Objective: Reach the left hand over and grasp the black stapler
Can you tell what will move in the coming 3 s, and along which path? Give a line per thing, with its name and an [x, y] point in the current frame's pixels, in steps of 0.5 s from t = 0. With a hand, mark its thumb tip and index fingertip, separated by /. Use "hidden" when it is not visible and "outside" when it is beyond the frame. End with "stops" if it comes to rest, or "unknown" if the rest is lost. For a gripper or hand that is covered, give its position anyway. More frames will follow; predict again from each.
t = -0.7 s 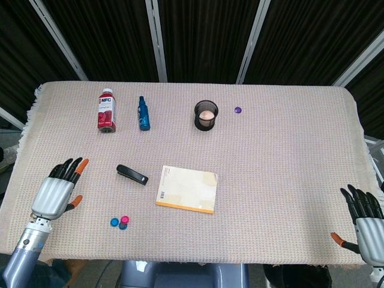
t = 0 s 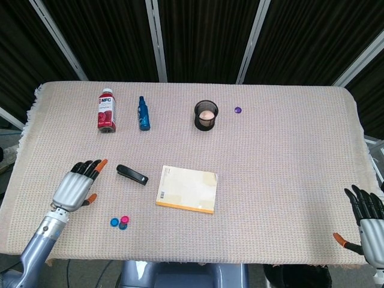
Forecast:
black stapler: [132, 175] [132, 175] [132, 175] [140, 176] [163, 181] [181, 186] [187, 188]
left robot hand: [96, 194]/[107, 160] [121, 184]/[135, 155] [126, 182]/[135, 161] [135, 181]/[141, 164] [158, 186]/[165, 169] [174, 192]/[186, 172] [177, 196]/[197, 170]
right robot hand: [334, 234]/[345, 189] [337, 233]/[350, 188] [339, 233]/[353, 188] [340, 233]/[354, 188] [341, 234]/[356, 189] [343, 234]/[359, 189] [345, 233]/[362, 188]

